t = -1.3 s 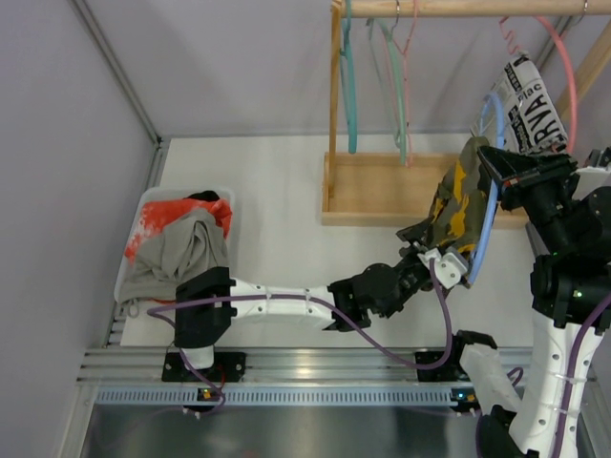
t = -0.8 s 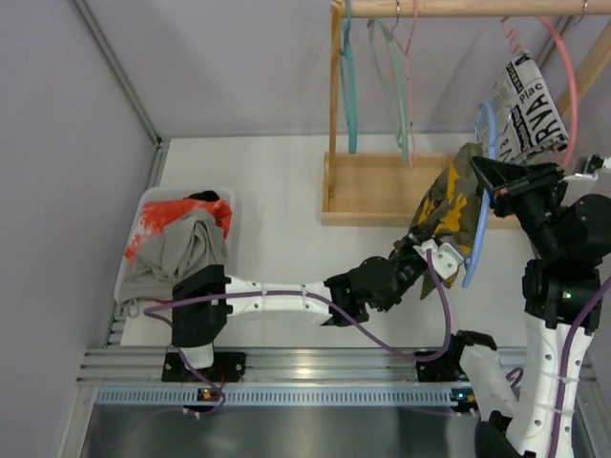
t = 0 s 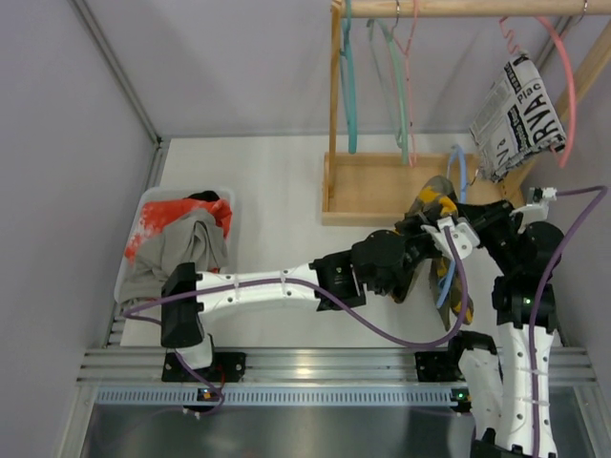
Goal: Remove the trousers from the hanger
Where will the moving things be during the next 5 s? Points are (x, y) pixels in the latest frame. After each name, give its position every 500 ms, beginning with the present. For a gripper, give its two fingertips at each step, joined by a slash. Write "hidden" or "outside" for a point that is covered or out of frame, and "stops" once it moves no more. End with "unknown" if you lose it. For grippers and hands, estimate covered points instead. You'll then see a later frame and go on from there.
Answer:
camouflage trousers: (436, 246) (438, 244) (442, 220) (415, 196) (378, 188) (328, 198) (247, 179) (138, 167) (69, 275) (115, 290) (169, 248)
blue hanger: (455, 225) (455, 233) (457, 232) (459, 243) (461, 254) (465, 251) (468, 249) (469, 247) (468, 247) (468, 246) (471, 240)
robot's left gripper: (442, 203)/(445, 207) (447, 205)/(449, 209) (456, 182)/(458, 186) (437, 98)/(442, 102) (362, 97)/(368, 101) (320, 147)/(324, 150) (209, 91)/(215, 92) (40, 99)/(47, 97) outside (27, 237)/(33, 234) (121, 173)/(125, 173)
robot's right gripper: (449, 204)/(449, 205) (449, 210)/(450, 210) (451, 206)/(451, 206) (448, 226)/(448, 227) (450, 227)/(451, 228) (453, 226)/(454, 227) (457, 221)/(457, 221) stops

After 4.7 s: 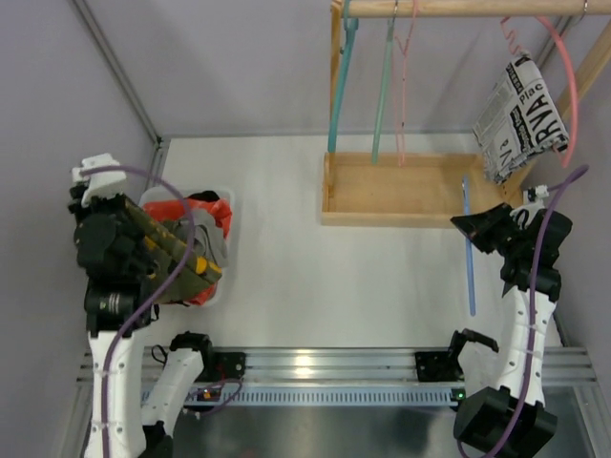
camouflage trousers: (162, 252) (176, 244) (182, 240) stops
blue hanger: (469, 245) (473, 235) (476, 229) (477, 211) (472, 168) (462, 120) (451, 90) (445, 84) (435, 86) (444, 84) (440, 80)
robot's left gripper: (75, 192)/(80, 191) (137, 175)/(141, 175) (155, 191)/(184, 191) (135, 170)/(179, 167) (158, 162)/(200, 162) (159, 157)/(201, 156) (162, 159)/(203, 157) (164, 166)/(205, 164) (169, 165)/(209, 167) (200, 164)/(234, 167) (260, 166)/(291, 184)
robot's right gripper: (455, 218)/(455, 219) (457, 212)/(458, 213) (460, 205)/(461, 206) (461, 210)/(462, 210) (470, 163)/(471, 164) (442, 90)/(442, 91) (432, 55)/(432, 56) (432, 46)/(432, 47) (430, 57)/(437, 71) (449, 66)/(475, 86) (472, 143)/(508, 147)

